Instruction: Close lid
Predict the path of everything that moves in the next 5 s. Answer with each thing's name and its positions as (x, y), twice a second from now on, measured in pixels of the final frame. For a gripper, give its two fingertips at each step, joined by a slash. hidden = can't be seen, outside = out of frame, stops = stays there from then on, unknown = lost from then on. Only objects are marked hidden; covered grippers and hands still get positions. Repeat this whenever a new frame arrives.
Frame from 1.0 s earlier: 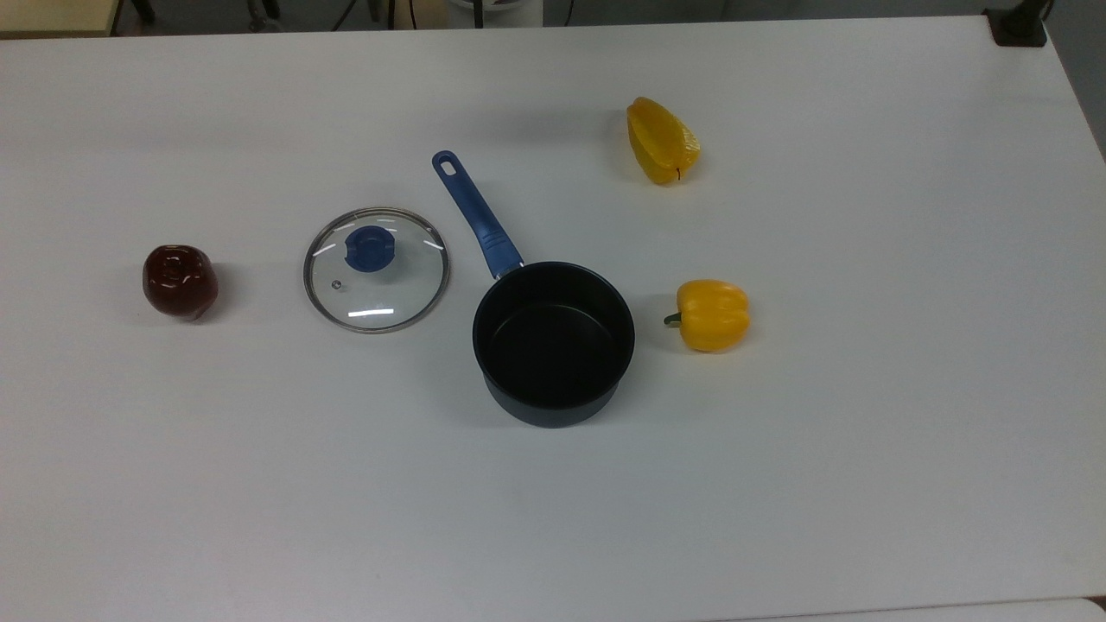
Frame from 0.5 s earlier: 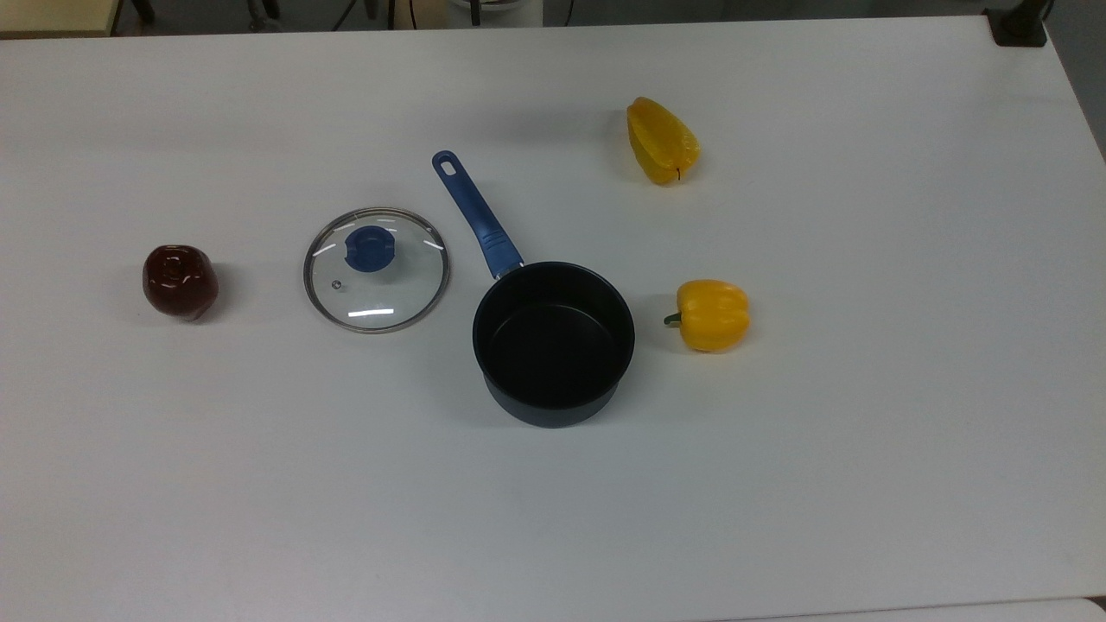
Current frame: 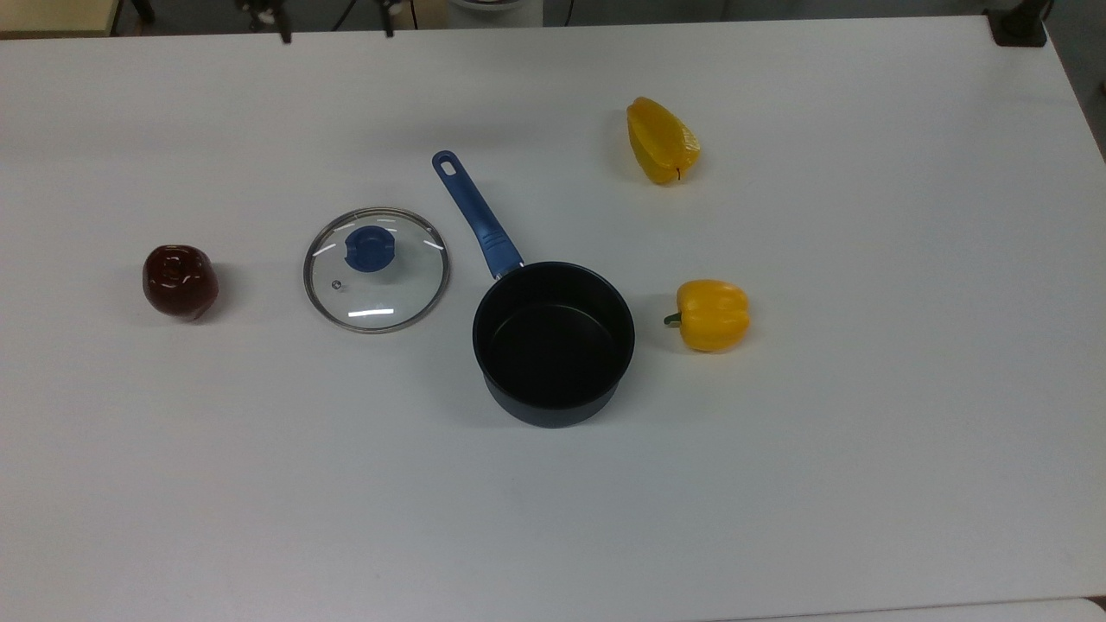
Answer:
glass lid with blue knob: (377, 270) (377, 270) (379, 270) (380, 267) (378, 257) (426, 257) (524, 299) (543, 324) (554, 325) stops
black robot gripper: (287, 43)/(389, 36) (286, 193)/(377, 182) (327, 254)/(405, 244) (347, 267)/(406, 257) (345, 254)/(406, 244) (395, 250)/(462, 237) (499, 292)/(561, 271) (518, 316)/(576, 295) (529, 316)/(586, 298) (526, 316)/(591, 298) (508, 315)/(591, 296)

